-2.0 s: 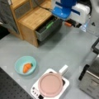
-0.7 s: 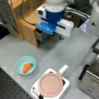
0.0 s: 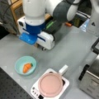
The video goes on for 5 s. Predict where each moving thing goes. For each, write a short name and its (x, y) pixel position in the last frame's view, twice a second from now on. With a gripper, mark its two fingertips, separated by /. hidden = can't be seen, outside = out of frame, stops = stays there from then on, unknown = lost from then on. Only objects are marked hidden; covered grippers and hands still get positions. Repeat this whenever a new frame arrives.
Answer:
gripper: (32, 42)/(43, 49) (24, 52)/(35, 59) (19, 57)/(29, 64) (18, 57)/(28, 64) (19, 59)/(29, 66) (20, 60)/(30, 67) (20, 62)/(30, 68) (21, 63)/(31, 70) (21, 64)/(31, 70) (22, 63)/(31, 70) (27, 64)/(32, 68)

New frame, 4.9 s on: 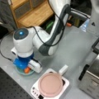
orange toy carrot: (29, 68) (28, 67) (28, 67) (28, 65) (30, 63) (37, 69) (46, 76) (52, 83) (53, 84) (51, 83) (51, 83)
gripper: (26, 64)/(32, 69) (28, 64)/(31, 66) (28, 63)/(32, 66) (28, 61)/(32, 63) (29, 59)/(33, 61) (36, 63)/(40, 66) (45, 71)/(50, 74) (52, 77)/(57, 81) (52, 77)/(56, 80) (50, 76)/(55, 79) (46, 75)/(57, 83)

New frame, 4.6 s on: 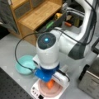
orange toy carrot: (51, 83) (51, 83) (52, 83) stops
gripper: (49, 76)/(54, 80) (46, 75)/(56, 83) (44, 75)/(56, 83) (44, 74)/(55, 83) (44, 73)/(55, 82) (42, 65)/(54, 74) (40, 56)/(52, 64) (38, 45)/(49, 53) (48, 32)/(59, 38) (51, 24)/(63, 29) (48, 21)/(60, 25)

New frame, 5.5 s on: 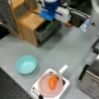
grey fabric drawer: (46, 24) (46, 24) (46, 24) (46, 24) (46, 24) (46, 24) (46, 24) (46, 24) (47, 24) (47, 24) (49, 25)
green toy vegetable: (50, 26) (50, 26) (50, 26) (50, 26) (50, 26) (50, 26) (50, 26) (50, 26) (50, 26) (50, 26) (52, 27)
gripper: (50, 19)/(60, 23) (51, 18)/(61, 23) (52, 17)/(62, 21) (52, 17)/(62, 22) (51, 18)/(61, 23) (51, 18)/(61, 23) (51, 18)/(61, 23) (55, 24)/(65, 28) (55, 24)/(65, 29) (56, 24)/(66, 29) (58, 26)/(68, 30)

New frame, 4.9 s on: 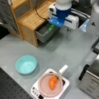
grey fabric drawer: (49, 25) (51, 26) (52, 28) (54, 29) stops
green toy vegetable: (52, 27) (54, 28) (56, 30) (58, 31) (58, 31) (58, 31) (58, 31) (58, 31) (58, 31) (58, 31) hidden
gripper: (57, 25)/(68, 30) (60, 27)/(70, 32) (62, 29)/(73, 34) (64, 30)/(74, 35) (63, 29)/(74, 34) (61, 27)/(71, 32) (60, 22)/(70, 27) (61, 18)/(72, 23) (60, 23)/(72, 28) (56, 29)/(68, 35) (51, 44)/(64, 52)

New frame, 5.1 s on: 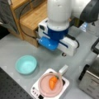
gripper: (50, 46)/(63, 54) (46, 55)/(58, 64) (48, 60)/(60, 68) (46, 67)/(59, 75) (47, 70)/(59, 79) (47, 72)/(60, 81) (47, 75)/(59, 83) (47, 75)/(59, 83) stops

